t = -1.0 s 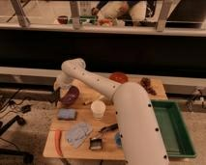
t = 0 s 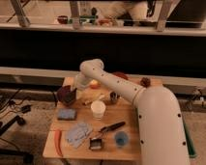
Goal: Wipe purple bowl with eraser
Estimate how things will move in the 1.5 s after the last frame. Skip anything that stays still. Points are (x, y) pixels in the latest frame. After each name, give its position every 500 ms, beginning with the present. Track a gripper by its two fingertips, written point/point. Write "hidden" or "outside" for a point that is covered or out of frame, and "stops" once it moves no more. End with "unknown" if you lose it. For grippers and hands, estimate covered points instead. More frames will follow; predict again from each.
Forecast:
black eraser: (70, 96) (65, 94) (63, 93) (62, 93)
robot's right gripper: (72, 93)/(71, 92) (69, 90)/(69, 89) (65, 88)/(64, 87) (66, 91)/(62, 85)

